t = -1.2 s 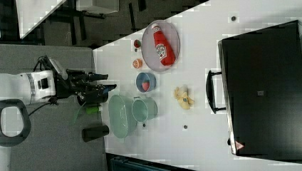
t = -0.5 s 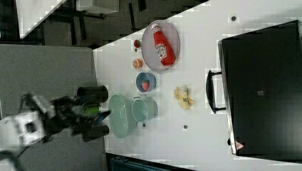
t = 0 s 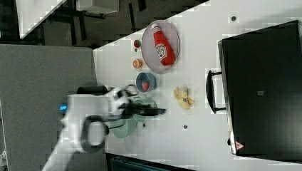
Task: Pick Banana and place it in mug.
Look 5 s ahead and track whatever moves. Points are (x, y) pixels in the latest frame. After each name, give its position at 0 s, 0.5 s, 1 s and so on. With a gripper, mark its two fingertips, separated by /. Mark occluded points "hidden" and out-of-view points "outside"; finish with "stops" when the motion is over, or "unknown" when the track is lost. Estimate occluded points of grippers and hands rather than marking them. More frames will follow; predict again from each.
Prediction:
yellow peeled plush banana: (184, 97) (184, 97) (184, 98) (178, 102) (172, 107) (150, 107) (124, 105) (127, 105) (131, 104) (135, 106) (140, 108)
black robot gripper: (158, 109)/(166, 111) (172, 100)/(178, 102) (185, 92)/(190, 94) (178, 98)/(182, 100) (171, 104)/(175, 106) (149, 105)/(153, 106) (124, 103)/(128, 104) (127, 103)/(131, 104) (130, 103)/(134, 104) (128, 103)/(134, 103) (122, 101)/(131, 100)

